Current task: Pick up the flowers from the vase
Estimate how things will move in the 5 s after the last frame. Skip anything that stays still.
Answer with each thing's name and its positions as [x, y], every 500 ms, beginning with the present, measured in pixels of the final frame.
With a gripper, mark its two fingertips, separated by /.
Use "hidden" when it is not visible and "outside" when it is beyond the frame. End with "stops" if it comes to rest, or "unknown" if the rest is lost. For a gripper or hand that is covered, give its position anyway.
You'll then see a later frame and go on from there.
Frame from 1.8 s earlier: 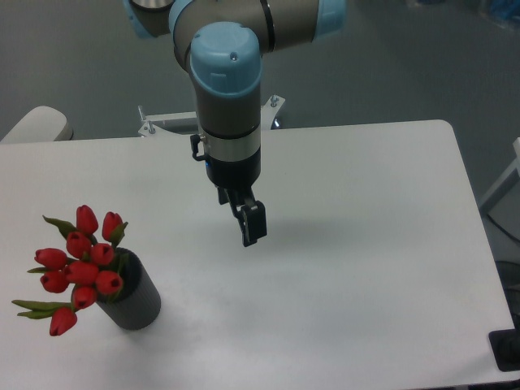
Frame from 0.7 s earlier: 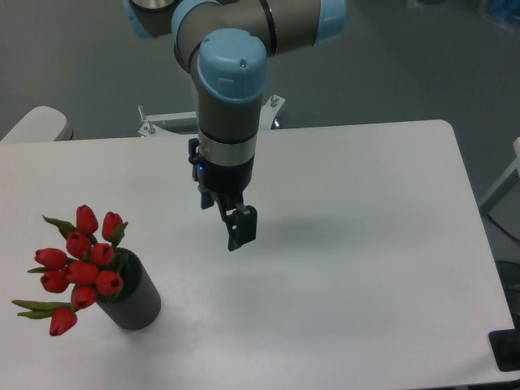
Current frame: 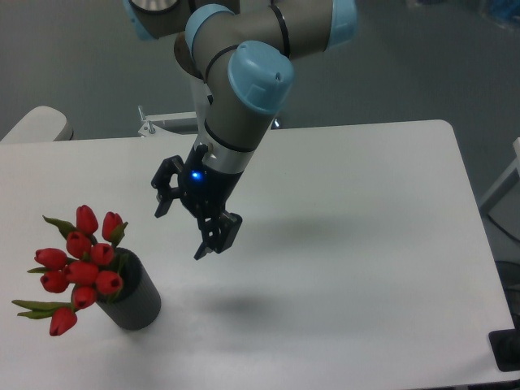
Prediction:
gripper: [198, 255]/[162, 217] [198, 255]/[161, 216] [199, 255]/[162, 216] [196, 257]/[160, 218] [180, 260]/[144, 220] [166, 274]/[131, 232] [153, 277]/[122, 234] [134, 284]/[108, 239] [119, 288]/[95, 243] [117, 292]/[93, 246] [116, 292]/[93, 246]

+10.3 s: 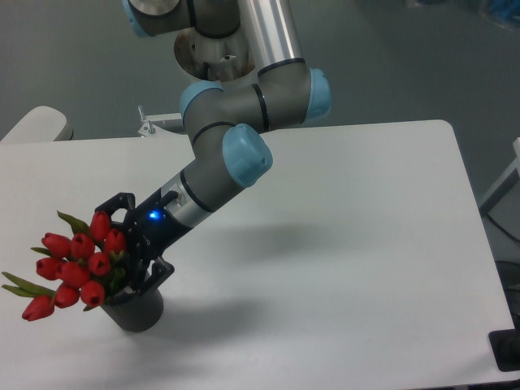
red tulip bouquet: [76, 267] [76, 267] [77, 267] [77, 267] [77, 267] [76, 267] [75, 268] [74, 268] [73, 268] [74, 261] [65, 248]
gripper: [115, 293]/[90, 245] [115, 292]/[90, 245] [114, 292]/[90, 245] [116, 293]/[91, 245] [117, 293]/[93, 245] [115, 292]/[91, 244] [113, 292]/[89, 244] [108, 289]/[90, 253] [102, 282]/[92, 262] [106, 277]/[95, 257] [97, 262]/[84, 240]

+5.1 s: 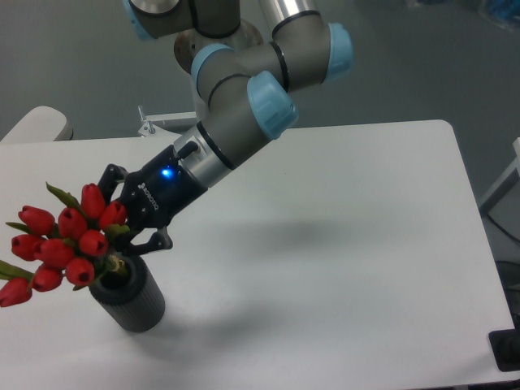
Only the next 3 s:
red tulip bouquet: [63, 245] [50, 236] [32, 217] [30, 199] [83, 196] [172, 207] [245, 224]
gripper: [94, 259]/[81, 238] [82, 254]/[67, 231] [63, 237]/[46, 212] [52, 222]/[33, 196] [123, 213]/[101, 186] [214, 223]/[190, 198] [268, 237]/[244, 215]

